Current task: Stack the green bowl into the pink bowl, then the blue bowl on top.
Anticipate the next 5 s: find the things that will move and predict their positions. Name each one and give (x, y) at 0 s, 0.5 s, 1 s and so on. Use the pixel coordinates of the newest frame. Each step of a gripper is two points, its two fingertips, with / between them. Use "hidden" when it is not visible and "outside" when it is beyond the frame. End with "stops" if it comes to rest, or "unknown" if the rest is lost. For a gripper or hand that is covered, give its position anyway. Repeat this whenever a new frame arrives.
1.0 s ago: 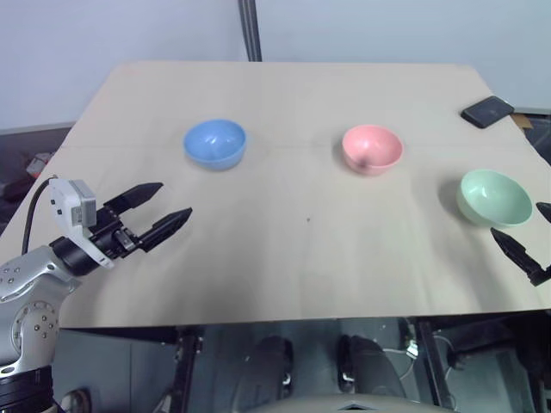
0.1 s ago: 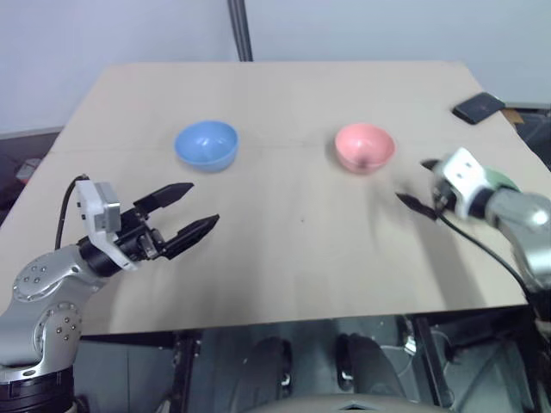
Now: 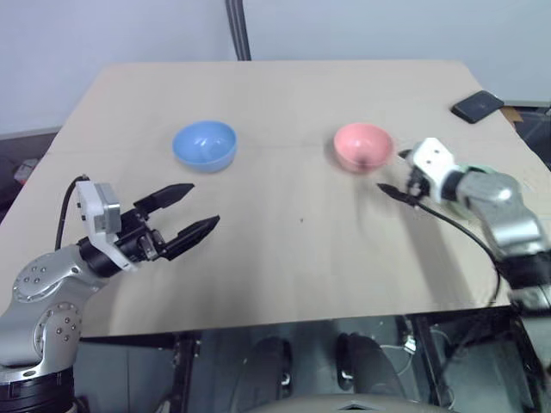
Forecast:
pink bowl: (363, 147) (362, 155) (319, 184) (310, 201) (313, 202) stops
green bowl: (483, 194) (488, 195) (486, 193) (493, 196) (494, 196) (493, 196) (356, 167) (316, 193) (314, 201) stops
blue bowl: (204, 145) (206, 145) (203, 146) (210, 144) (211, 144) (211, 144) (209, 144) (208, 145) (211, 144) (212, 138) (293, 137)
left gripper: (195, 185)/(220, 217) (192, 195)/(219, 228) (199, 199)/(224, 235) (211, 193)/(233, 230) (231, 188)/(247, 226) (246, 185)/(258, 225) (235, 186)/(253, 220) (213, 173)/(242, 199) (209, 154)/(231, 170) (217, 152)/(230, 161) (288, 159)/(302, 173)
right gripper: (376, 184)/(398, 154) (352, 183)/(361, 173) (318, 215)/(327, 196) (333, 226)/(338, 185) (396, 216)/(411, 187) (451, 202)/(463, 191) (331, 195)/(343, 184) (297, 225)/(306, 188) (321, 198)/(339, 155) (341, 189)/(367, 147) (385, 205)/(417, 169)

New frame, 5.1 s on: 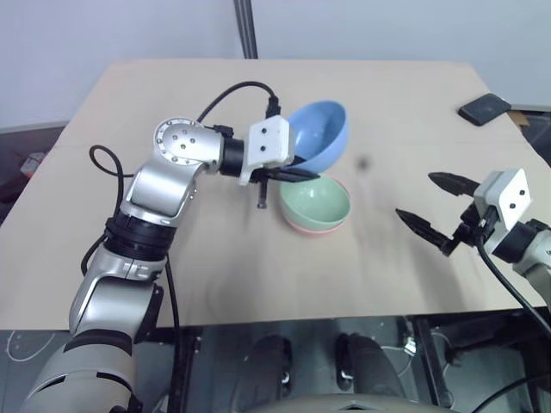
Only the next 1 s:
blue bowl: (313, 138) (318, 188) (321, 189)
left gripper: (306, 160)/(320, 176) (310, 131)/(314, 179) (237, 175)/(260, 207)
right gripper: (395, 209)/(428, 175) (387, 213)/(419, 179) (399, 233)/(420, 199)

